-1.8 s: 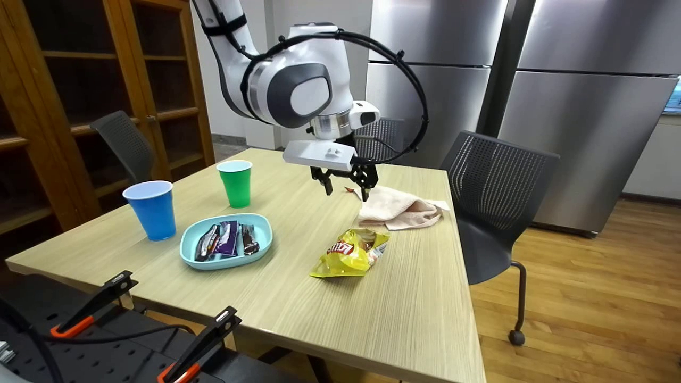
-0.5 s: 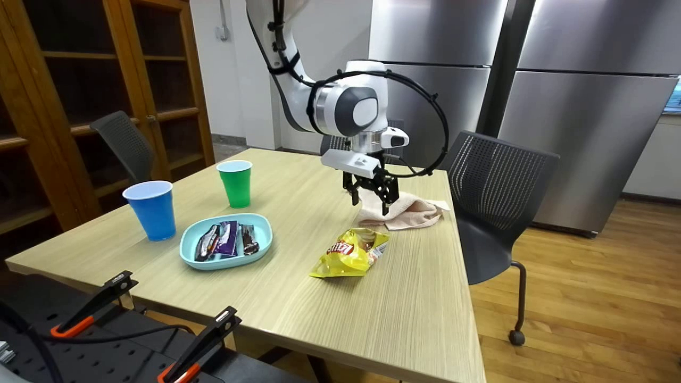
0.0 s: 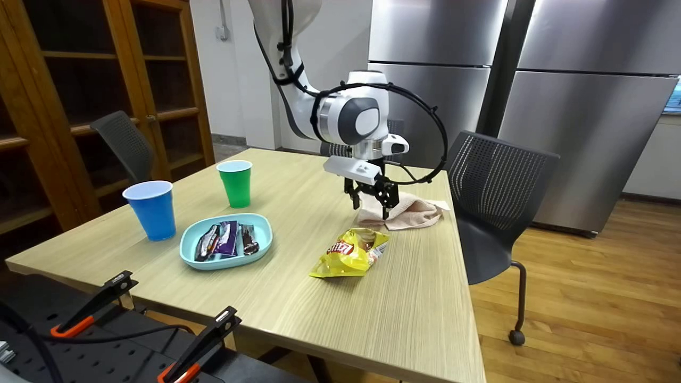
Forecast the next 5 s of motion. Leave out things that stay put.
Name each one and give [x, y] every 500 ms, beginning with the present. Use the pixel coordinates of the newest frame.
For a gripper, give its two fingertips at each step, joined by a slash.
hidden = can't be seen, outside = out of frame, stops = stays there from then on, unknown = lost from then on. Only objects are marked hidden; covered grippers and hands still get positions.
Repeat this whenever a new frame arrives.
pale pink towel: [400, 209] [400, 210] [400, 210] [401, 211] [401, 210] [396, 208] [384, 205] [364, 205] [349, 205] [340, 206] [330, 206]
gripper: [385, 218]/[357, 210] [386, 221]/[360, 213] [380, 221]/[369, 217] [376, 219]/[374, 218] [377, 215]/[375, 214] [367, 201]/[365, 201] [351, 189]/[349, 189] [334, 183]/[332, 182] [318, 182]/[316, 182] [303, 182]/[301, 181] [295, 179]/[292, 179]

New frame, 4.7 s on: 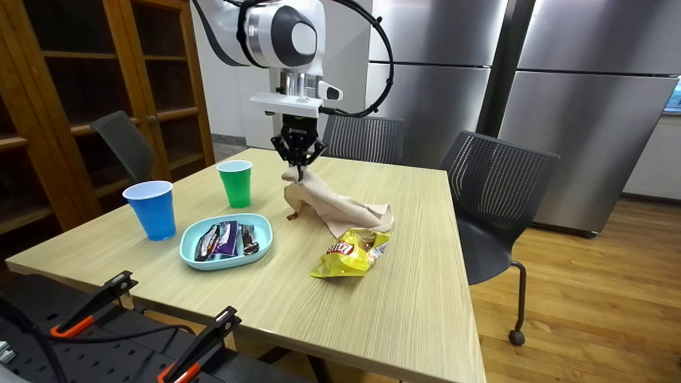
pale pink towel: [336, 206] [324, 206] [312, 206] [305, 209] [300, 210] [290, 207] [285, 203] [280, 197] [276, 189] [274, 183] [269, 182]
gripper: [299, 180]/[297, 180] [290, 177]/[287, 176] [282, 172]/[280, 172] [274, 179]/[272, 178] [273, 175]/[271, 175] [269, 165]/[266, 165] [272, 153]/[269, 153] [269, 148]/[266, 148] [268, 138]/[265, 138] [266, 129]/[264, 129] [263, 128]/[260, 128]

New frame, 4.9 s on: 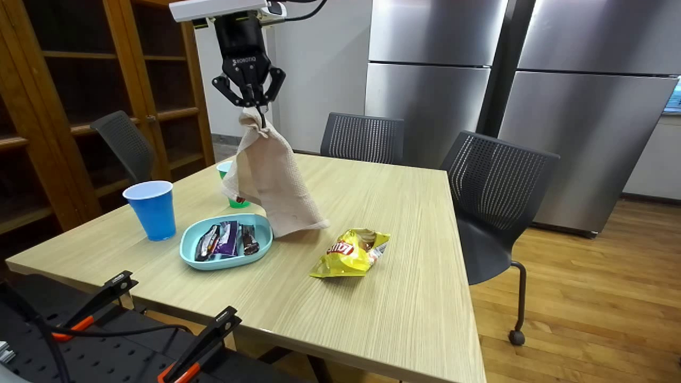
pale pink towel: [270, 182] [260, 186] [250, 189] [240, 193] [235, 199] [230, 205] [225, 211] [225, 217] [224, 223] [216, 233] [211, 239]
gripper: [263, 128]/[261, 128] [249, 139]/[246, 139] [227, 145]/[224, 145] [218, 145]/[215, 145] [206, 153]/[202, 153] [195, 161]/[192, 161] [183, 172]/[179, 172] [175, 186]/[171, 185] [163, 199]/[160, 199] [161, 207]/[151, 207] [180, 202]/[137, 199]

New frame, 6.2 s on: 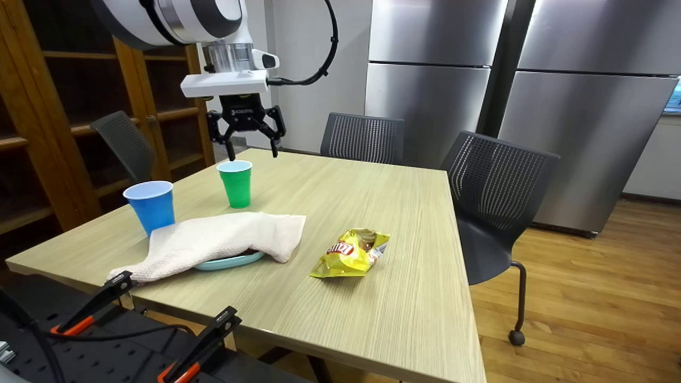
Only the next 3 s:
gripper: [274, 156]/[234, 160] [306, 154]/[268, 157] stops

